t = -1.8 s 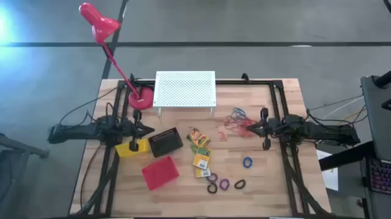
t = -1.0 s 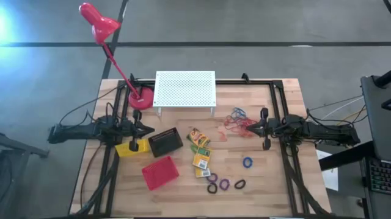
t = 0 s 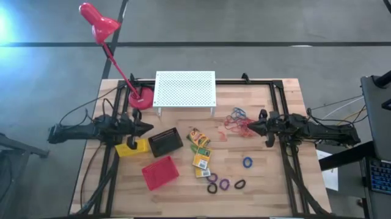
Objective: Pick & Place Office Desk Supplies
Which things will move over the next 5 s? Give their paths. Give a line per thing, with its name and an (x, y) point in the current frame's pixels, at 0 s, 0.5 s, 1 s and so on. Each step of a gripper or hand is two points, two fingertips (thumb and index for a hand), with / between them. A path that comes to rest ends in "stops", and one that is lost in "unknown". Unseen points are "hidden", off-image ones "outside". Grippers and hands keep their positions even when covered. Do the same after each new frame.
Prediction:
black plastic basket: (166, 142) (166, 142) (166, 142) (166, 142) (166, 144) (170, 130) (172, 94) (164, 83) stops
robot's left gripper: (153, 126)/(153, 127) (156, 116)/(156, 117) (161, 123)/(162, 125) (161, 131)/(165, 138) (164, 132)/(166, 136) (169, 133)/(170, 133) (161, 85)/(161, 85) (154, 82)/(155, 82) (153, 81)/(156, 81) (157, 92)/(160, 95) (165, 148)/(167, 152)
robot's right gripper: (247, 126)/(246, 126) (244, 125)/(244, 125) (243, 125)/(243, 124) (243, 125)/(243, 124) (243, 125)/(243, 125) (243, 125)/(243, 124) (243, 125)/(243, 124) (243, 125)/(243, 124) (243, 125)/(243, 124) (240, 127)/(240, 126) (219, 135)/(220, 131)

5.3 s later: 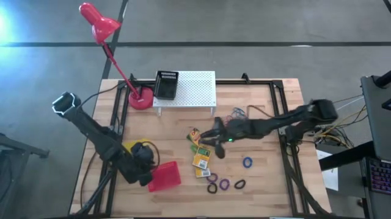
red plastic basket: (163, 176) (162, 175) (171, 167) (192, 135) (200, 94) (198, 80) (197, 77) stops
human hand: outside outside outside outside outside (165, 203)/(171, 192) (165, 197)/(170, 184) (164, 196)/(169, 182) outside outside outside
robot's left gripper: (155, 163)/(156, 167) (155, 162)/(157, 169) (162, 161)/(162, 162) (187, 119)/(187, 119) (194, 82)/(194, 83) (190, 69)/(190, 70) (190, 68)/(190, 71) (188, 62)/(188, 67) (179, 87)/(179, 93) (149, 140)/(153, 144) (140, 146)/(146, 148)
robot's right gripper: (199, 143)/(199, 138) (187, 153)/(186, 148) (202, 152)/(201, 147) (219, 142)/(219, 138) (221, 136)/(221, 133) (219, 138)/(219, 135) (219, 139)/(220, 136) (219, 139)/(219, 136) (208, 139)/(208, 136) (200, 140)/(200, 137) (200, 143)/(200, 140)

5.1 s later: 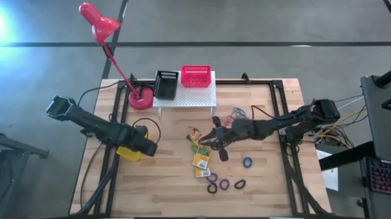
yellow plastic basket: (133, 144) (156, 149) (172, 155) (176, 158) (176, 160) (177, 160) (178, 156) (184, 131) (189, 112) (195, 99) (197, 95)
robot's left gripper: (141, 146)/(146, 148) (163, 154)/(163, 154) (176, 165)/(176, 166) (173, 162)/(173, 168) (157, 147)/(159, 151) (158, 148)/(160, 152) (158, 147)/(160, 152) (160, 141)/(162, 146) (166, 142)/(167, 146) stops
robot's right gripper: (201, 144)/(200, 141) (201, 148)/(200, 145) (200, 147)/(199, 144) (194, 143)/(194, 138) (180, 150)/(179, 144) (176, 150)/(176, 145) (181, 149)/(181, 148) (190, 131)/(190, 131) (201, 92)/(201, 92) (203, 86)/(203, 85) (203, 81)/(203, 77)

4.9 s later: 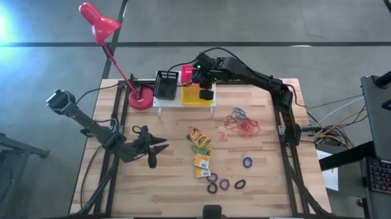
yellow crayon box: (203, 158) (203, 158) (203, 158) (203, 158) (203, 158) (203, 158) (203, 158) (202, 155) (201, 149) (200, 142) (204, 147)
robot's left gripper: (167, 140)/(169, 145) (167, 140)/(169, 145) (167, 139)/(169, 144) (167, 139)/(169, 144) (177, 143)/(179, 148) (182, 143)/(184, 148) (183, 145)/(185, 150) (183, 146)/(184, 151) (183, 145)/(185, 150) (183, 143)/(185, 147) (191, 137)/(197, 146)
robot's right gripper: (201, 83)/(201, 80) (219, 96)/(220, 93) (212, 95)/(213, 93) (227, 109)/(228, 107) (212, 144)/(213, 141) (205, 151)/(205, 148) (205, 149)/(205, 149) (207, 149)/(207, 145) (207, 153)/(207, 149) (205, 144)/(205, 144) (207, 143)/(207, 143)

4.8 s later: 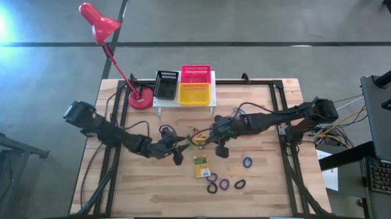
yellow crayon box: (200, 141) (208, 155) (208, 149) (207, 149) (208, 150) (207, 153) (205, 153) (204, 152) (200, 132) (194, 108) (189, 89)
robot's left gripper: (186, 139)/(190, 145) (201, 144)/(204, 155) (199, 147)/(201, 157) (200, 143)/(203, 153) (200, 147)/(202, 156) (206, 149)/(208, 159) (205, 149)/(207, 158) (208, 148)/(209, 155) (200, 149)/(200, 150) (188, 108)/(189, 110) (190, 84)/(191, 85)
robot's right gripper: (207, 141)/(207, 141) (208, 143)/(208, 143) (212, 145)/(212, 145) (211, 146)/(211, 146) (213, 147)/(213, 147) (211, 147)/(211, 146) (212, 148)/(212, 148) (209, 147)/(209, 147) (212, 141)/(212, 141) (220, 133)/(221, 131) (228, 135)/(229, 133)

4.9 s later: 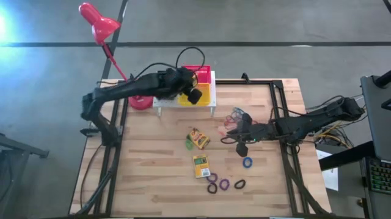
robot's left gripper: (189, 83)/(191, 84) (188, 88)/(189, 89) (182, 87)/(184, 88) (186, 90)/(190, 92) (191, 88)/(196, 90) (193, 87)/(198, 89) (191, 84)/(195, 86) (191, 85)/(196, 87) (187, 83)/(191, 84) (192, 88)/(194, 89) (193, 87)/(194, 87)

